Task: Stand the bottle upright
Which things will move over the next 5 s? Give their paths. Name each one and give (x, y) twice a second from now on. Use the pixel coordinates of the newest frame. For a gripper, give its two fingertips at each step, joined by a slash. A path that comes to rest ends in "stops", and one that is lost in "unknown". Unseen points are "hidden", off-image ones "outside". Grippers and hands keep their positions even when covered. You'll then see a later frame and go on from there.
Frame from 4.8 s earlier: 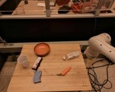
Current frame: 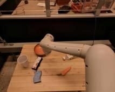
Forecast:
small clear plastic bottle with white label: (72, 56) (72, 56) (72, 56) (70, 56) (68, 56) (66, 56) (65, 56) (63, 56) (61, 56) (59, 57) (58, 57)
robot's right gripper: (49, 57)/(46, 52) (57, 60)/(53, 50) (61, 63)/(57, 53) (66, 65)/(62, 54) (72, 64)/(68, 53) (73, 61)/(69, 51) (72, 61)/(69, 52) (70, 59)/(67, 51) (69, 57)/(67, 52) (64, 55)/(64, 55) (58, 56)/(58, 55)

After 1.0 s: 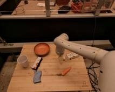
small clear plastic bottle with white label: (72, 56) (70, 56) (68, 56) (66, 56) (65, 56) (63, 56) (61, 56) (59, 57) (58, 57) (56, 57) (55, 57)
robot's right gripper: (61, 63)/(57, 53) (66, 65)/(62, 54) (72, 64)/(68, 53) (73, 61)/(69, 51) (72, 61)/(69, 52) (70, 59)/(67, 51) (69, 57)/(67, 52) (64, 55)/(64, 55) (58, 56)/(58, 55) (50, 57)/(50, 57) (51, 57)/(50, 57)

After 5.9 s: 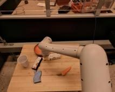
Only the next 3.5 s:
robot's right gripper: (47, 60)/(46, 56) (49, 60)/(48, 51) (52, 61)/(51, 51) (53, 62)/(52, 52) (53, 60)/(53, 54) (53, 56)/(53, 55) (51, 57)/(51, 56) (51, 56)/(51, 56)

